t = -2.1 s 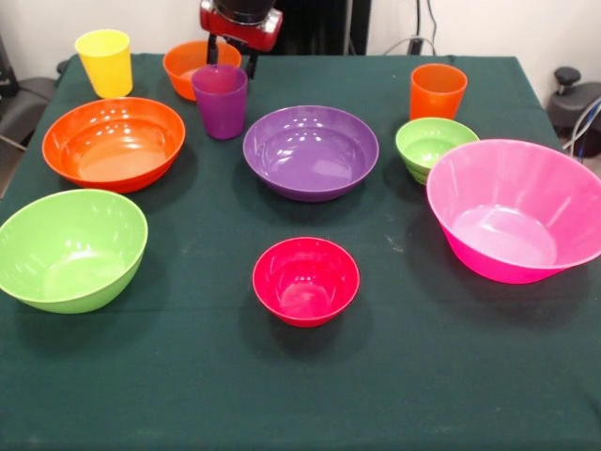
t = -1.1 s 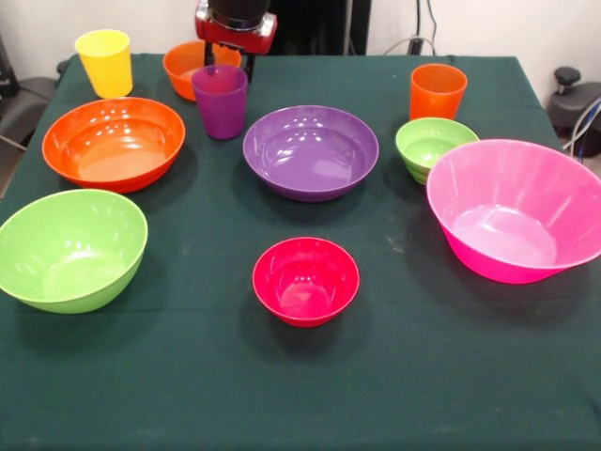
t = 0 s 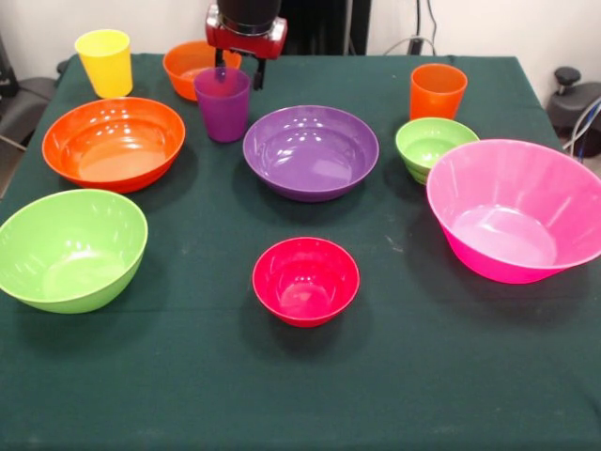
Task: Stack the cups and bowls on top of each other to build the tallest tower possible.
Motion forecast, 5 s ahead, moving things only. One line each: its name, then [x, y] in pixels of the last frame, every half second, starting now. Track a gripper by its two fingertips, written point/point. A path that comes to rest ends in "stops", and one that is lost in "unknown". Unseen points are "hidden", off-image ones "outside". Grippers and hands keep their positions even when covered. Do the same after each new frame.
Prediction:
purple cup: [223, 103] [223, 104] [222, 105] [208, 105] [209, 105] [210, 105] [213, 105] [217, 103] stops
robot gripper: [220, 81]/[257, 88] [220, 81]/[258, 89] [208, 76]/[247, 84] [192, 64]/[232, 73] [194, 65]/[233, 74] [194, 66]/[234, 75] [198, 67]/[238, 76] [210, 77]/[248, 84] [216, 82]/[254, 90] [219, 78]/[257, 86] [220, 77]/[257, 86]

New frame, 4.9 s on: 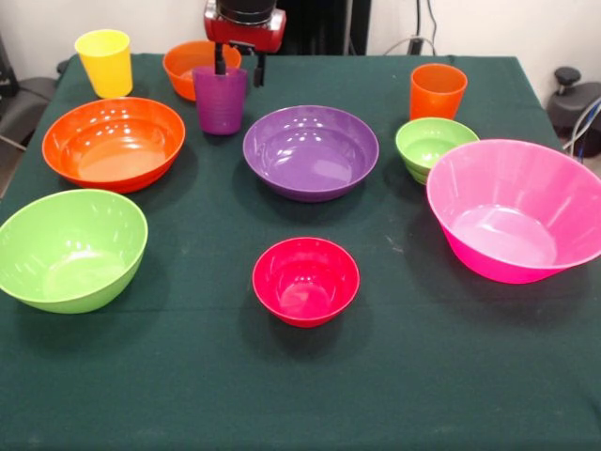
purple cup: [220, 100] [220, 100] [215, 90] [215, 90] [215, 91] [217, 94] [215, 62] [219, 41] [227, 43] [255, 45] [282, 43]
robot gripper: [220, 77]/[257, 86] [221, 78]/[258, 86] [239, 81]/[251, 84] [239, 80]/[250, 83] [238, 79]/[249, 82] [236, 74]/[247, 76] [237, 43]/[247, 45] [243, 23]/[254, 24] [252, 24]/[264, 26] [279, 26]/[291, 28] [306, 24]/[317, 25]

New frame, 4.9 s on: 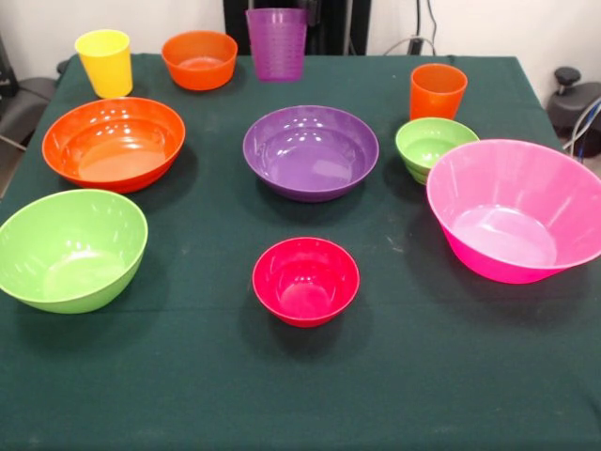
purple cup: [277, 44] [300, 41] [320, 44] [330, 54] [333, 57] [336, 59] [344, 76] [351, 91] stops
robot gripper: [301, 24]/[313, 25] [324, 21]/[334, 22] [342, 23]/[352, 24] [350, 33]/[360, 34] [353, 36]/[364, 37] [357, 38]/[367, 39] [350, 38]/[374, 40] [341, 38]/[380, 42] [340, 39]/[379, 44] [335, 39]/[373, 44] [308, 39]/[345, 46]

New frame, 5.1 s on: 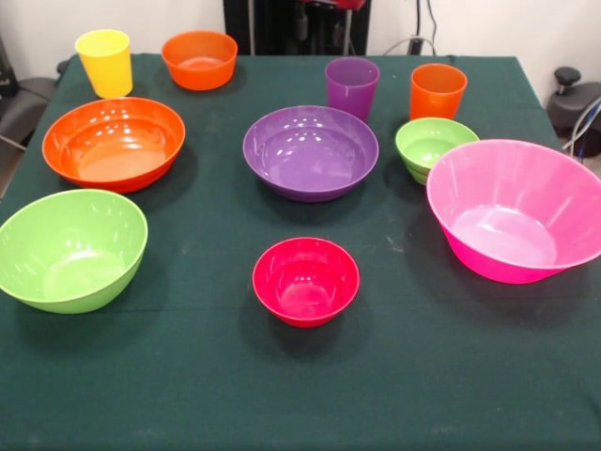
robot gripper: [301, 39]/[338, 46] [271, 42]/[307, 51] [259, 51]/[294, 59] [243, 54]/[280, 64] [236, 54]/[271, 63] [231, 53]/[267, 62] [226, 52]/[262, 61] [228, 54]/[265, 62] [233, 57]/[268, 65] [228, 57]/[262, 64] [223, 55]/[256, 64]

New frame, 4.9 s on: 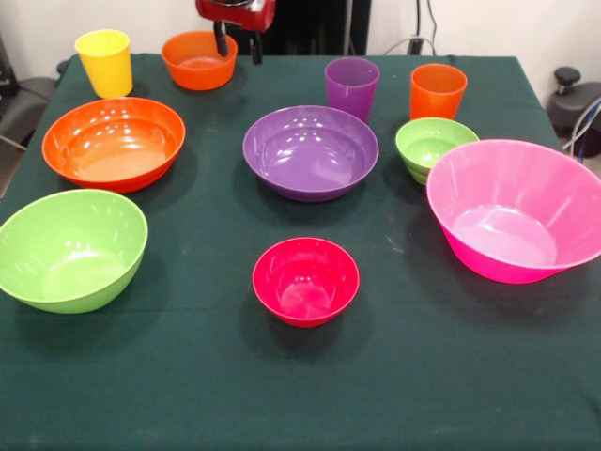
robot gripper: [224, 55]/[257, 64] [220, 55]/[254, 63] [215, 61]/[250, 69] [218, 73]/[252, 80] [225, 84]/[259, 90] [227, 89]/[261, 95] [218, 83]/[253, 89] [208, 72]/[246, 79] [215, 61]/[252, 68] [220, 52]/[257, 57] [214, 50]/[250, 56]

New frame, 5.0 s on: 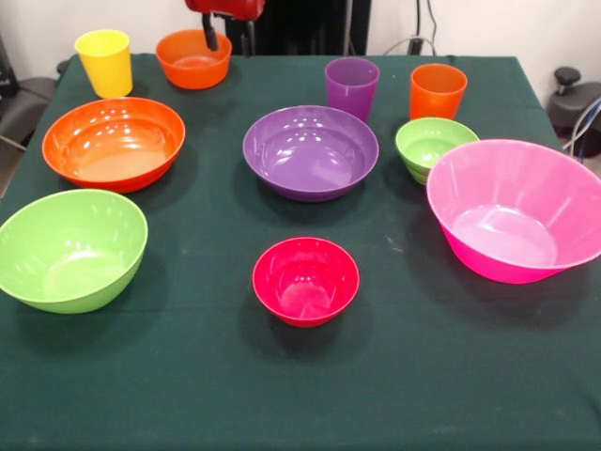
robot gripper: [213, 50]/[249, 55] [212, 49]/[248, 54] [213, 49]/[249, 54] [206, 55]/[242, 60] [199, 65]/[235, 70] [198, 77]/[235, 82] [200, 81]/[237, 86] [190, 65]/[227, 70] [187, 46]/[224, 51] [196, 37]/[232, 42] [213, 45]/[249, 49]

